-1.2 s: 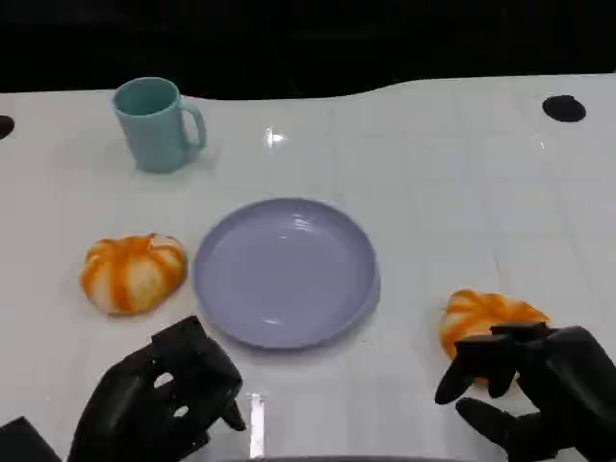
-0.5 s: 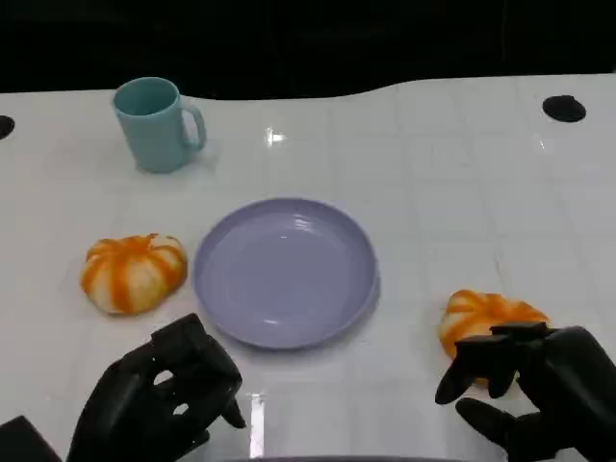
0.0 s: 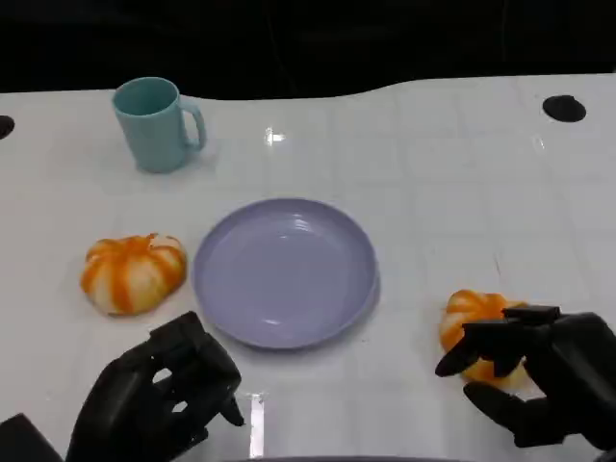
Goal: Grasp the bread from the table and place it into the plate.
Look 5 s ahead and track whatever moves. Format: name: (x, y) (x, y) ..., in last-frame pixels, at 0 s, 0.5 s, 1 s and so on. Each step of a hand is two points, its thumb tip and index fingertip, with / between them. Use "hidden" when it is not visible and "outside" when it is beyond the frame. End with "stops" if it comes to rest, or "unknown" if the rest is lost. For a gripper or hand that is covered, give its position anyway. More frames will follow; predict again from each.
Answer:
orange-striped bread bun: (495, 338) (495, 338) (495, 338) (494, 337) (484, 326) (486, 303) (462, 274) (414, 246) (332, 236) (303, 257) (282, 280)
left robot hand: (241, 424)/(231, 389) (241, 422)/(231, 387) (243, 421)/(232, 387) (245, 421)/(235, 388) (246, 421)/(236, 388) (246, 426)/(237, 392) (247, 428)/(238, 395) (249, 429)/(240, 395) (254, 429)/(246, 395) (258, 430)/(250, 395) (259, 429)/(251, 394)
right robot hand: (466, 389)/(438, 373) (501, 392)/(455, 295) (511, 406)/(462, 288) (505, 399)/(458, 294) (481, 381)/(448, 290) (476, 346)/(452, 282) (453, 316)/(428, 258) (407, 289)/(380, 228) (330, 275)/(296, 216) (307, 285)/(266, 224) (305, 293)/(267, 212)

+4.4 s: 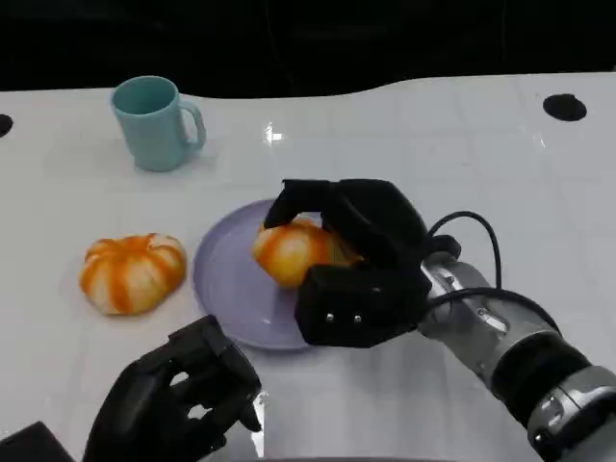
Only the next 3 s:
orange-striped bread bun: (307, 252) (286, 275) (265, 298) stops
right robot hand: (308, 284)/(266, 226) (305, 292)/(267, 215) (302, 299)/(269, 203) (347, 345)/(306, 252) (380, 374)/(342, 297) (406, 392)/(376, 339) (432, 410)/(410, 381)

